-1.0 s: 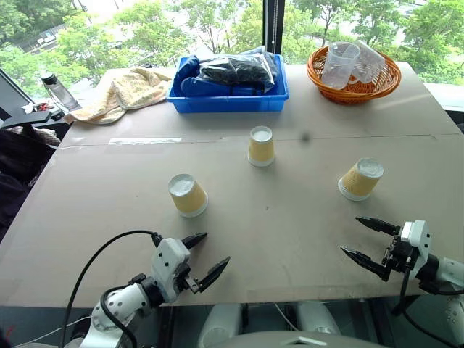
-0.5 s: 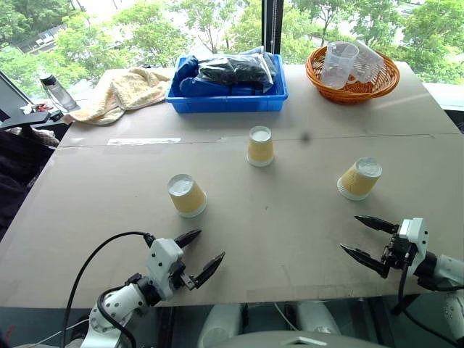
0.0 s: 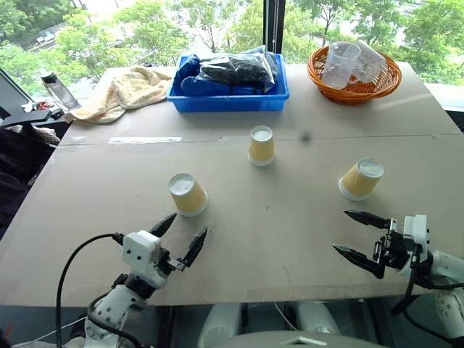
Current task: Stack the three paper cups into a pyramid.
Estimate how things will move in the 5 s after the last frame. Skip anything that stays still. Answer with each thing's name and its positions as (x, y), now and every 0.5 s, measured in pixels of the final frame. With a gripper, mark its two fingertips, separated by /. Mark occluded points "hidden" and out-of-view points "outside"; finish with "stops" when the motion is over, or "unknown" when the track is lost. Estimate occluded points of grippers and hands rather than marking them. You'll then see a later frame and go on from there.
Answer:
yellow paper cup: (188, 196) (191, 194) (205, 199) (241, 218) (236, 223) (232, 225) (228, 225) (223, 225) (228, 224) stops
yellow paper cup: (261, 146) (264, 146) (264, 146) (264, 146) (260, 145) (253, 144) (247, 144) (246, 138) (283, 208) (273, 216) (268, 222)
yellow paper cup: (360, 180) (363, 181) (363, 181) (363, 181) (359, 178) (355, 176) (352, 173) (345, 171) (349, 173) (351, 173) (353, 174)
left gripper: (177, 213)/(207, 228) (176, 175)/(206, 188) (194, 185)/(219, 193) (236, 199)/(257, 223) (212, 178)/(231, 211) (161, 160)/(182, 185) (139, 160)/(160, 186) (137, 157)/(157, 182) (194, 175)/(200, 212) (200, 179)/(202, 217) (204, 181)/(204, 221)
right gripper: (343, 211)/(332, 245) (336, 202)/(329, 239) (339, 198)/(333, 239) (339, 199)/(331, 238) (328, 181)/(313, 212) (279, 125)/(257, 146) (254, 125)/(234, 142) (254, 125)/(238, 134) (289, 190)/(279, 215) (279, 196)/(271, 228) (278, 201)/(271, 238)

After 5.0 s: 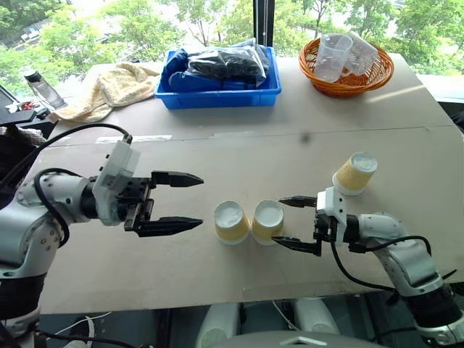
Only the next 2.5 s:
yellow paper cup: (353, 174) (353, 174) (353, 174) (318, 183) (283, 193) (254, 202)
left gripper: (204, 181)/(204, 221) (249, 132)/(257, 167) (255, 140)/(261, 174) (231, 152)/(235, 186) (207, 163)/(210, 197) (188, 173)/(189, 207)
right gripper: (278, 201)/(271, 238) (386, 128)/(350, 154) (374, 153)/(344, 165) (335, 161)/(310, 180) (295, 170)/(276, 195) (262, 178)/(248, 208)

